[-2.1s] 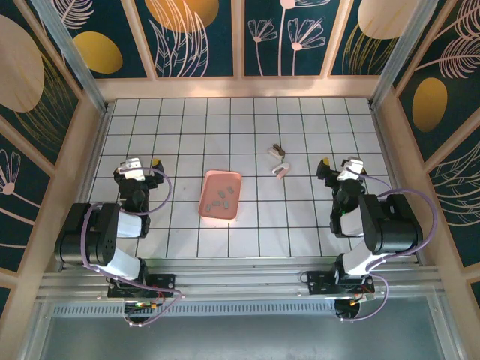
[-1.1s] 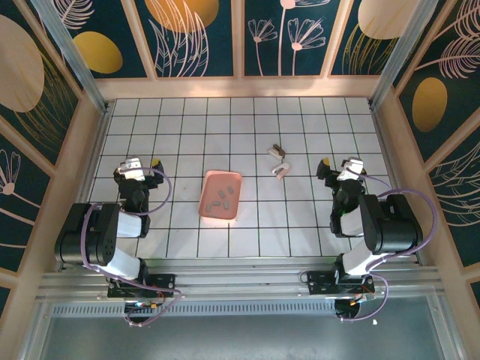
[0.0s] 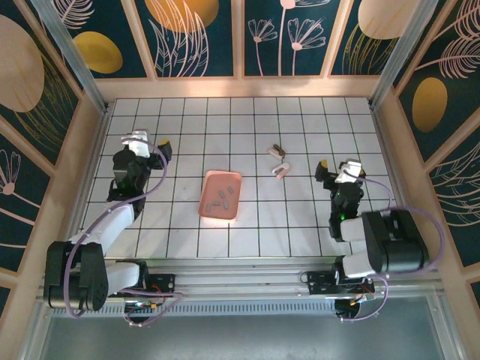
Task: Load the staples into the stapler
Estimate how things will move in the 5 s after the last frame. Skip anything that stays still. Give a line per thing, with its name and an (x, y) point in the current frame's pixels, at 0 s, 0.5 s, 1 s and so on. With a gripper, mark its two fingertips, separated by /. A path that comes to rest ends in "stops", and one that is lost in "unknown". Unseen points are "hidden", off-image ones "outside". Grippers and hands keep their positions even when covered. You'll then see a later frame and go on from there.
pink and white mini stapler: (281, 170) (281, 170) (281, 170) (281, 170) (281, 171) (279, 168) (272, 161) (254, 166) (252, 166) (262, 166) (257, 167)
robot's left gripper: (143, 140)/(165, 140) (166, 140)/(184, 142) (168, 145)/(186, 147) (168, 146)/(187, 148) (168, 147)/(187, 148) (172, 147)/(189, 150) (203, 150)/(217, 156) (230, 153)/(241, 161) (234, 156)/(244, 165) (239, 167)/(249, 178) (249, 163)/(259, 172)
robot's right gripper: (327, 160)/(353, 166) (314, 124)/(339, 131) (278, 155)/(299, 164) (272, 160)/(289, 166) (276, 165)/(288, 169) (281, 170)/(288, 173) (267, 162)/(274, 160) (249, 169)/(254, 161) (252, 162)/(259, 156) (260, 156)/(265, 157) (257, 158)/(261, 162)

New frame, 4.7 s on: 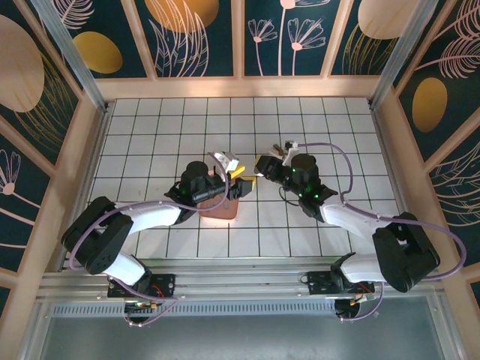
pink and white mini stapler: (259, 167) (256, 166) (254, 165) (252, 164) (251, 165) (252, 171) (254, 183) (255, 187) (257, 186) stops
robot's left gripper: (244, 168)/(255, 178) (250, 163)/(260, 172) (249, 162)/(259, 169) (252, 163)/(256, 167) (250, 164)/(254, 168) (248, 171)/(251, 175) (249, 183)/(250, 188) (251, 188)/(252, 193) (249, 183)/(252, 199) (247, 178)/(249, 195) (245, 182)/(248, 199)
robot's right gripper: (258, 158)/(263, 160) (257, 157)/(261, 160) (254, 154)/(256, 158) (254, 155)/(256, 158) (252, 156)/(256, 162) (264, 158)/(273, 155) (260, 188)/(265, 171) (257, 197)/(258, 182) (261, 191)/(261, 185) (263, 193)/(264, 186) (262, 188)/(263, 182)

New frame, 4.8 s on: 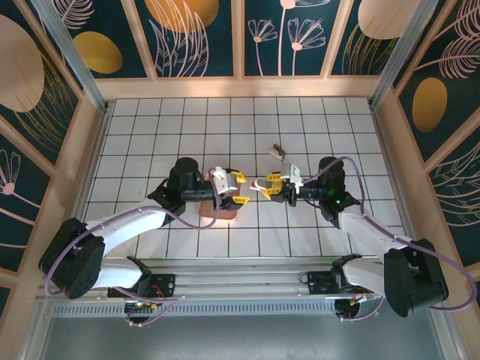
pink and white mini stapler: (261, 184) (260, 185) (259, 186) (258, 186) (258, 186) (250, 184) (241, 183) (239, 184) (241, 184) (241, 184) (244, 180)
robot's left gripper: (247, 180)/(249, 197) (248, 182)/(250, 199) (253, 181)/(253, 194) (254, 185)/(254, 195) (254, 186)/(254, 190) (246, 173)/(247, 177) (227, 177)/(228, 181) (227, 183)/(228, 187) (231, 182)/(232, 185) stops
robot's right gripper: (263, 189)/(263, 183) (261, 190)/(262, 183) (261, 191)/(261, 185) (261, 192)/(261, 185) (261, 192)/(261, 185) (263, 186)/(268, 170) (255, 178)/(263, 171) (242, 181)/(252, 178) (239, 185)/(249, 184) (240, 185)/(249, 186) (254, 179)/(262, 182)

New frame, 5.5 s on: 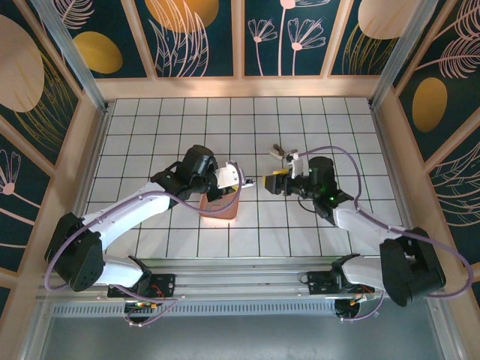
pink and white mini stapler: (245, 184) (248, 189) (248, 192) (245, 188) (271, 169) (275, 191) (267, 187) (263, 184) stops
robot's left gripper: (234, 180)/(235, 184) (237, 186)/(237, 190) (238, 186)/(239, 190) (238, 185)/(239, 193) (210, 159)/(230, 175) (198, 159)/(222, 169) (198, 160)/(221, 170) (198, 160)/(222, 170) (198, 159)/(222, 169) (193, 159)/(218, 166) (194, 159)/(219, 166)
robot's right gripper: (263, 178)/(273, 174) (253, 196)/(257, 179) (244, 200)/(245, 184) (242, 192)/(242, 186) (267, 174)/(272, 173) (273, 182)/(277, 182) (269, 178)/(274, 179) (262, 176)/(268, 178) (262, 166)/(275, 167) (280, 140)/(297, 137) (274, 153)/(290, 147)

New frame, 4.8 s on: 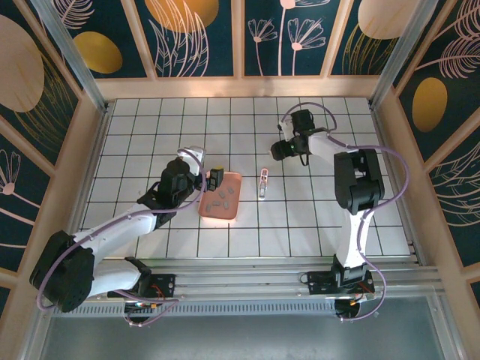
beige and brown mini stapler: (277, 152) hidden (284, 146) (265, 157) (251, 164) (245, 166) (244, 165) (244, 165) (239, 167) (235, 176) (235, 182)
robot's left gripper: (194, 159)/(219, 167) (195, 159)/(219, 166) (197, 157)/(221, 165) (216, 151)/(235, 158) (233, 158)/(246, 167) (236, 159)/(245, 167) (237, 160)/(245, 166) (241, 162)/(244, 164) (231, 161)/(232, 163) (230, 178)/(231, 180) (230, 183)/(231, 185)
robot's right gripper: (276, 153)/(292, 147) (274, 154)/(286, 150) (279, 154)/(285, 151) (265, 158)/(270, 153) (247, 170)/(252, 165) (242, 169)/(248, 164) (242, 169)/(247, 163) (242, 169)/(247, 163) (242, 175)/(255, 161) (239, 170)/(249, 162) (239, 180)/(246, 175)

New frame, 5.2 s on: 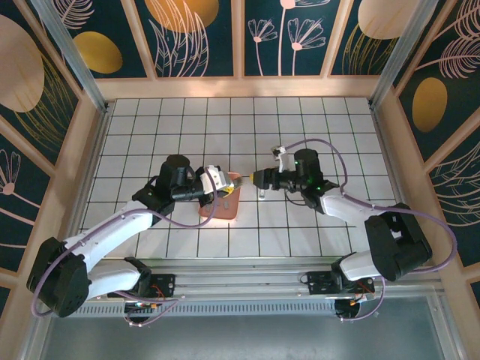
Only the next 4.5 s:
beige and brown mini stapler: (235, 182) (236, 183) (236, 183) (235, 183) (234, 182) (235, 181) (239, 182) (241, 185) (245, 184) (252, 182)
robot's left gripper: (230, 182)/(231, 184) (231, 182)/(231, 184) (231, 183)/(232, 185) (231, 184)/(231, 186) (233, 180)/(233, 182) (232, 175)/(233, 177) (235, 178)/(236, 180) (239, 183)/(239, 185) (240, 184)/(240, 187) (219, 157)/(234, 175)
robot's right gripper: (250, 175)/(259, 174) (257, 178)/(266, 175) (244, 186)/(251, 181) (243, 183)/(250, 180) (241, 186)/(249, 184) (246, 182)/(254, 178) (252, 189)/(259, 173) (242, 195)/(243, 177) (240, 192)/(240, 186) (261, 184)/(264, 181)

